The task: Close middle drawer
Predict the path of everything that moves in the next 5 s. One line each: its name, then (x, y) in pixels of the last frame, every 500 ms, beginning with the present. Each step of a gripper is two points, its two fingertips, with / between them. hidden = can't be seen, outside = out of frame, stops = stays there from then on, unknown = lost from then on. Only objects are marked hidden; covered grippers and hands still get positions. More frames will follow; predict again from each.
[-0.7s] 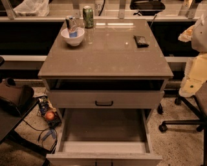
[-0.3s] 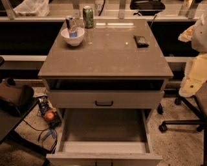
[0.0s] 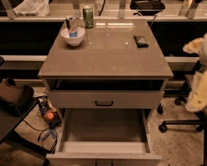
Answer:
robot gripper with yellow fingers: (183, 49)/(187, 108) (190, 78)/(196, 143) (184, 111)/(188, 156) (176, 138)/(178, 152) (177, 142)/(177, 146) (167, 155)/(167, 158) outside outside outside outside outside

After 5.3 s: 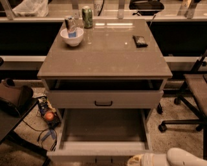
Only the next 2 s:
grey drawer with black handle: (104, 136) (104, 129) (104, 122) (104, 118) (104, 114)
robot gripper with yellow fingers: (128, 162)/(127, 165) (127, 160)/(127, 163) (125, 152)/(125, 155) (120, 142)/(120, 145) (115, 133)/(115, 135)

